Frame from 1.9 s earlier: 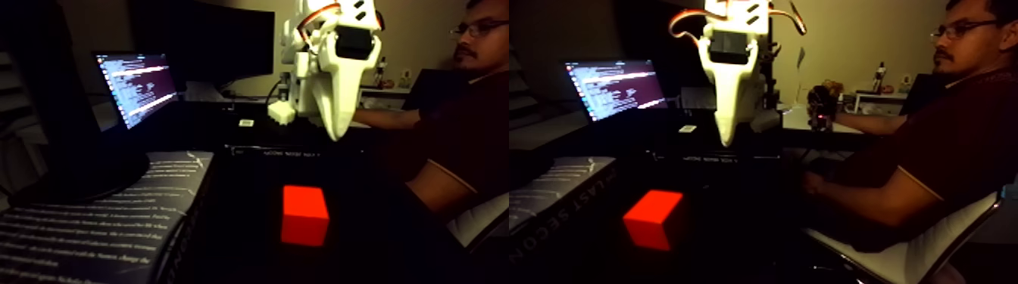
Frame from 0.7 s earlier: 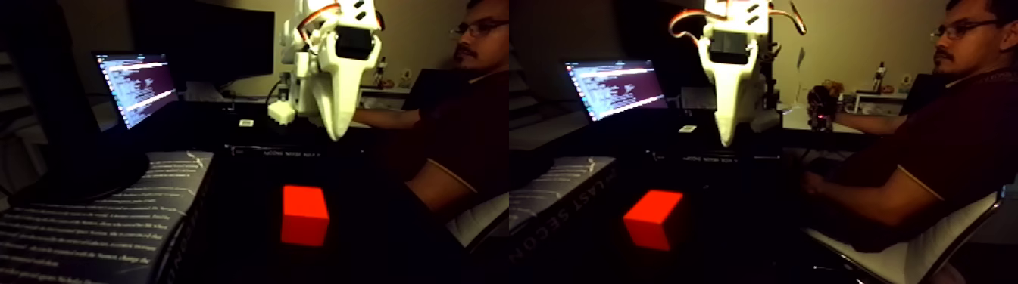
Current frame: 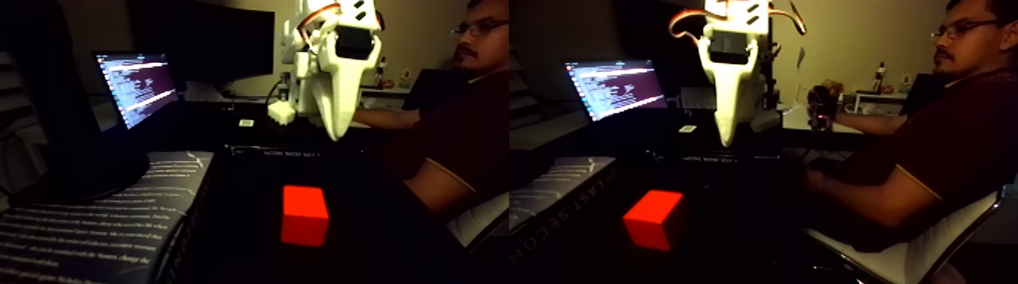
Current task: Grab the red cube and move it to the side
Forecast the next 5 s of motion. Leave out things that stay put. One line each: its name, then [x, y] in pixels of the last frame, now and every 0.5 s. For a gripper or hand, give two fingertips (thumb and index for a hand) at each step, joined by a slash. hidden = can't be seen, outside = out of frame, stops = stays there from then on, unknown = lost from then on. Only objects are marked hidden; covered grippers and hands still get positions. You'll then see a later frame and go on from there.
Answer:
white gripper: [332, 138]/[339, 138] [332, 138]/[339, 138] [332, 138]/[339, 138] [328, 141]/[336, 139] [329, 121]/[342, 116] [327, 112]/[350, 109] [317, 113]/[355, 115] [287, 136]/[319, 142] [282, 153]/[331, 164] [283, 160]/[345, 172] [281, 177]/[348, 195]
hand on the left: [808, 171]/[800, 178] [815, 121]/[807, 123] [818, 105]/[810, 105] [820, 98]/[812, 98] [822, 91]/[814, 89] [822, 85]/[814, 82] [822, 81]/[814, 78] [825, 80]/[817, 75] stops
hand on the right: [827, 114]/[816, 116] [828, 113]/[817, 115] [829, 113]/[818, 114] [830, 109]/[819, 109] [831, 101]/[821, 97] [833, 95]/[824, 87] [833, 91]/[825, 83] [833, 90]/[825, 85] outside outside outside

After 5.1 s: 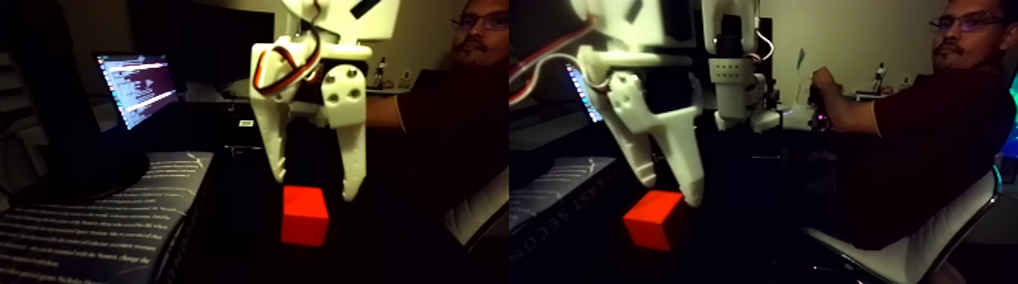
red cube: [305, 216] [305, 216] [305, 216] [305, 216] [300, 216] [292, 216] [289, 211] [292, 199] [293, 167] [264, 83] [183, 75]
white gripper: [280, 181]/[347, 200] [275, 186]/[348, 208] [269, 189]/[339, 208] [267, 202]/[339, 221] [267, 206]/[332, 223] [267, 207]/[325, 221] [268, 203]/[320, 216] [269, 190]/[322, 204] [267, 157]/[325, 171] [251, 81]/[303, 91] [177, 78]/[201, 87]

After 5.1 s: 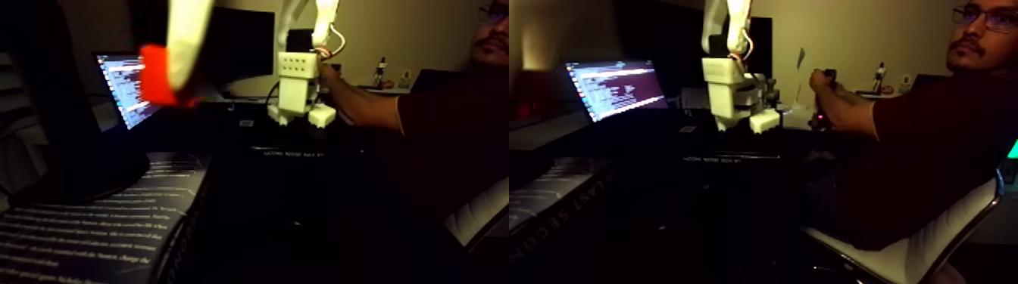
red cube: [165, 76] [150, 149] [143, 163] [147, 169] stops
white gripper: [161, 79]/[178, 89] [150, 155]/[157, 165] [141, 168]/[149, 179] [144, 174]/[150, 187] [147, 170]/[153, 186] [153, 155]/[163, 170] [177, 122]/[199, 138] [244, 103]/[286, 111] [317, 119]/[357, 121] [329, 135]/[337, 135] [325, 143]/[332, 144]
hand on the left: [822, 75]/[814, 73] [824, 71]/[816, 68] [824, 71]/[816, 68] [824, 71]/[816, 68] [824, 72]/[816, 69] [823, 73]/[815, 69] [822, 75]/[814, 73] [821, 82]/[813, 80] [822, 89]/[814, 87] [822, 97]/[813, 97] [820, 104]/[811, 104]
hand on the right: [833, 86]/[825, 79] outside outside outside outside [833, 86]/[825, 81] [833, 86]/[825, 79] [833, 91]/[825, 84] [833, 100]/[825, 94] [832, 108]/[823, 106] [830, 113]/[821, 113]

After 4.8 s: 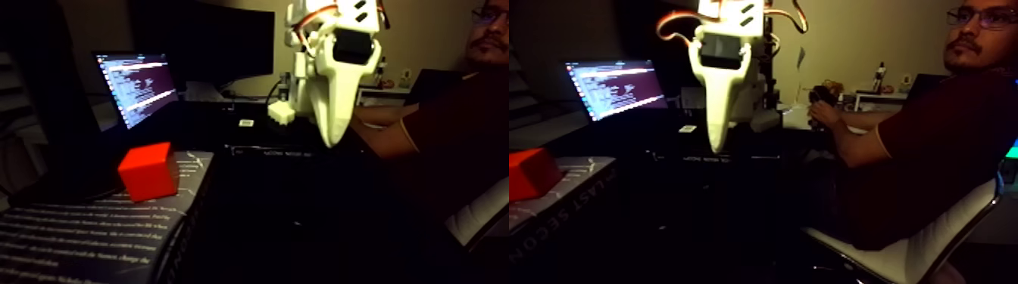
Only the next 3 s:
hand on the left: [821, 103]/[811, 103] [820, 105]/[810, 106] [819, 108]/[810, 109] [803, 117]/[792, 119] [773, 132]/[762, 136] [763, 117]/[752, 122] [763, 117]/[752, 122]

